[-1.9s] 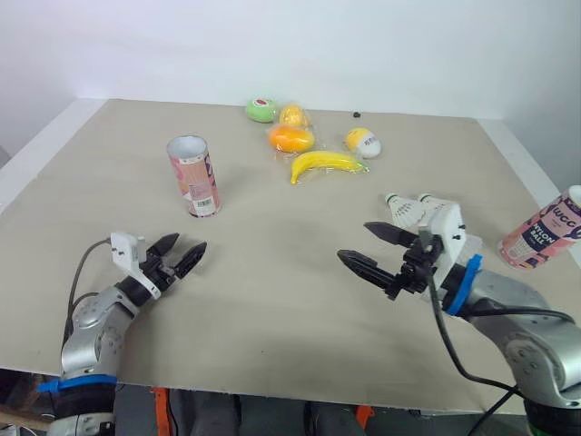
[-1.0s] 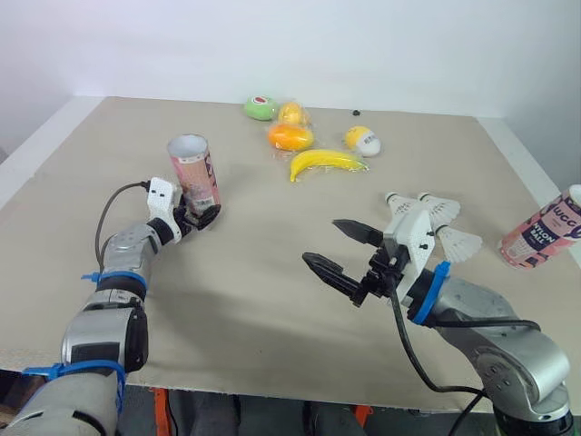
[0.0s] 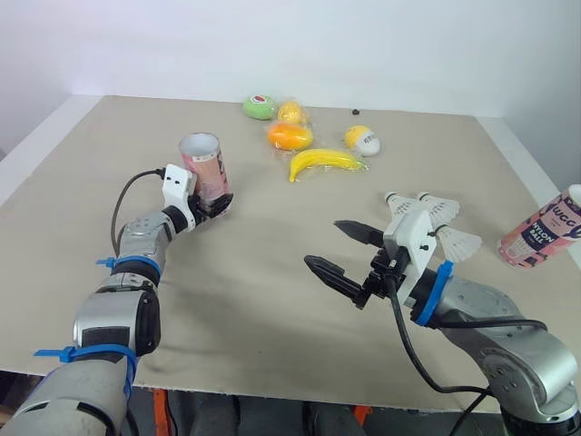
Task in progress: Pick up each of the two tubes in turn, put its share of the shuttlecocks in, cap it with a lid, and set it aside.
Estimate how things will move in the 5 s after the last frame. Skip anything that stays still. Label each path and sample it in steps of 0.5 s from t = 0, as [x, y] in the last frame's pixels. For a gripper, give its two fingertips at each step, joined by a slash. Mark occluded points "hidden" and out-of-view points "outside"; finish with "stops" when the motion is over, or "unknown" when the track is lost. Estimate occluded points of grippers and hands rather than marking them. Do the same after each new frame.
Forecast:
pink shuttlecock tube with cross pattern: [206, 173] [206, 175] [223, 206] [211, 241] [212, 262] [215, 263] [222, 258] [227, 256] [240, 254] [246, 252] [253, 252]
white shuttlecock: [404, 209] [404, 209] [399, 207] [398, 206] [401, 206] [381, 203] [275, 226] [249, 235] hidden hidden hidden
white shuttlecock: [458, 243] [458, 243] [455, 241] [453, 239] [456, 240] [458, 241] hidden [468, 243] hidden [474, 246] [471, 244]
white shuttlecock: [438, 208] [438, 208] [435, 206] [433, 205] [437, 205] [439, 206] [439, 208] hidden hidden [455, 213] [452, 210]
round white plastic lid: hidden hidden [455, 299] [454, 298] [457, 298] [459, 299] [459, 296] hidden [478, 309] [475, 306] [472, 303]
left gripper: [202, 186]/[233, 194] [202, 187]/[230, 193] [232, 221]/[238, 239] [211, 254]/[202, 273] [211, 275]/[201, 296] [213, 275]/[203, 296] [222, 271]/[213, 291] [227, 269]/[218, 289] [238, 267]/[229, 287] [245, 266]/[236, 286] [252, 267]/[244, 287]
right gripper: [333, 223]/[304, 258] [332, 223]/[303, 259] [389, 222]/[352, 237] [399, 215]/[365, 227] [395, 207]/[368, 213] [378, 203]/[368, 208] [274, 240]/[271, 246] [253, 231]/[255, 253] [335, 198]/[328, 250] [458, 240]/[430, 269] [476, 245]/[444, 262]

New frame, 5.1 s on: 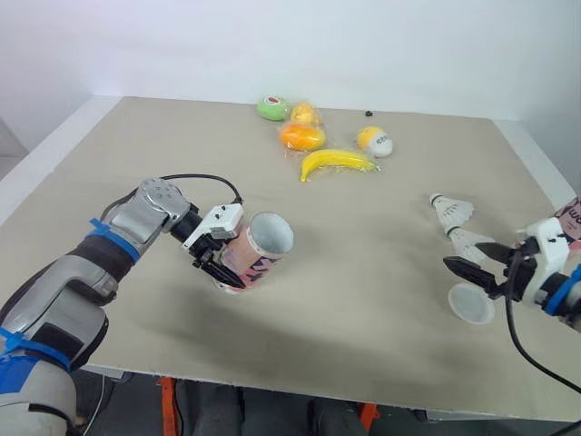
white shuttlecock: [470, 243] [472, 243] [415, 228] [358, 213] [325, 207] [320, 203] [307, 212] [280, 229] [266, 240] stops
right gripper: [475, 244]/[443, 260] [475, 243]/[441, 246] [426, 233]/[405, 237] [378, 222]/[369, 227] [349, 217]/[345, 223] [345, 211]/[342, 218] [334, 216]/[331, 223] [306, 215]/[305, 240] [341, 207]/[330, 243] [427, 215]/[397, 230] [438, 211]/[412, 222]

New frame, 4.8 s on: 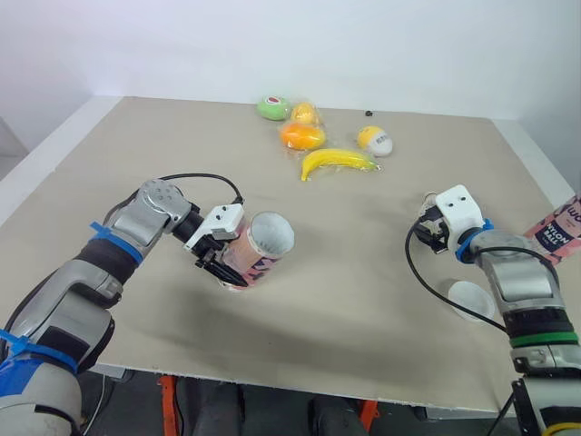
pink shuttlecock tube with cross pattern: [256, 251] [256, 251] [256, 251] [256, 251] [257, 251] [257, 251] [257, 251] [245, 253] [264, 247] [297, 248] [332, 277]
white shuttlecock: [447, 209] [445, 208] [391, 205] [324, 201] [286, 222] [266, 238] [265, 240] hidden [273, 233] [298, 231] [334, 263]
round white plastic lid: [471, 301] [471, 301] [471, 301] [471, 301] [471, 301] [471, 301] [471, 301] hidden [473, 302] [467, 300] [459, 292]
left gripper: [255, 266]/[248, 286] [255, 266]/[248, 286] [255, 266]/[248, 286] [255, 266]/[248, 285] [256, 266]/[248, 285] [256, 266]/[249, 285] [256, 266]/[249, 285] [248, 264]/[241, 284] [265, 263]/[259, 284] [307, 265]/[306, 290] [340, 287]/[340, 314]
right gripper: [440, 213]/[413, 227] [435, 207]/[409, 215] [384, 209]/[367, 215] [321, 213]/[315, 219] [287, 200]/[291, 235] [268, 205]/[276, 247] [260, 242]/[263, 249] [245, 246]/[249, 253] [296, 223]/[300, 236] [405, 247]/[409, 282] [459, 256]/[452, 285]

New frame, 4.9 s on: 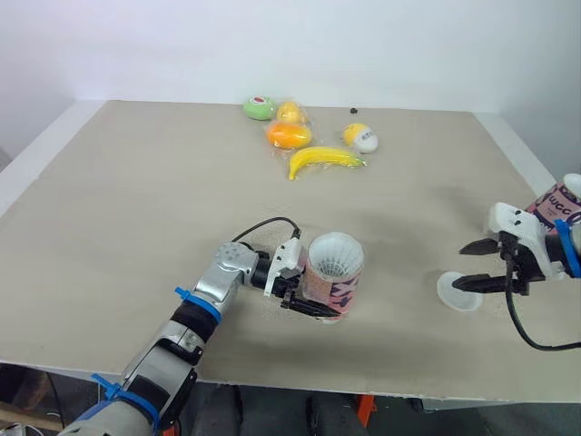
round white plastic lid: [459, 292] [460, 292] [438, 284] [404, 268] [367, 251] [338, 239] [340, 247] [342, 251] [340, 251] [335, 250] [335, 252]
left gripper: [340, 287]/[340, 314] [340, 285]/[340, 311] [338, 284]/[335, 310] [336, 284]/[333, 310] [336, 285]/[331, 311] stops
right gripper: [458, 252]/[451, 284] [461, 272]/[456, 286] [436, 263]/[434, 269] [397, 245]/[396, 251] [355, 226]/[356, 233] [322, 214]/[325, 221] [324, 223]/[327, 230] [328, 225]/[331, 232] [320, 227]/[337, 250] [305, 213]/[330, 257] [317, 209]/[336, 251]

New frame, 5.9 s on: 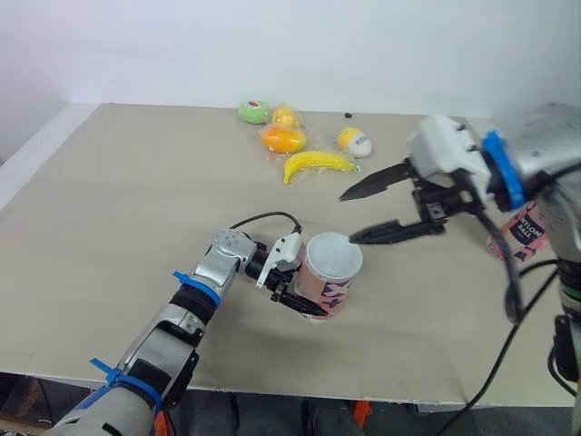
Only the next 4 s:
pink shuttlecock tube with cross pattern: [328, 277] [325, 275] [321, 272] [321, 272] [324, 267] [364, 250] [457, 222] [478, 217] [480, 217]
round white plastic lid: [334, 255] [330, 253] [327, 252] [327, 249] [331, 243] [376, 226] [477, 194] [503, 190] [507, 192]
left gripper: [331, 288]/[328, 314] [316, 277]/[309, 310] [301, 266]/[290, 305] [274, 244]/[265, 288] [271, 233]/[264, 280] [275, 210]/[275, 254] [289, 189]/[296, 229] [291, 184]/[300, 222] [290, 183]/[300, 221]
right gripper: [340, 200]/[349, 240] [347, 231]/[346, 274] [355, 263]/[343, 308] [337, 259]/[323, 305] [335, 252]/[312, 289] [375, 241]/[347, 266] [467, 214]/[435, 228] [487, 243]/[453, 252] [488, 268]/[454, 275]

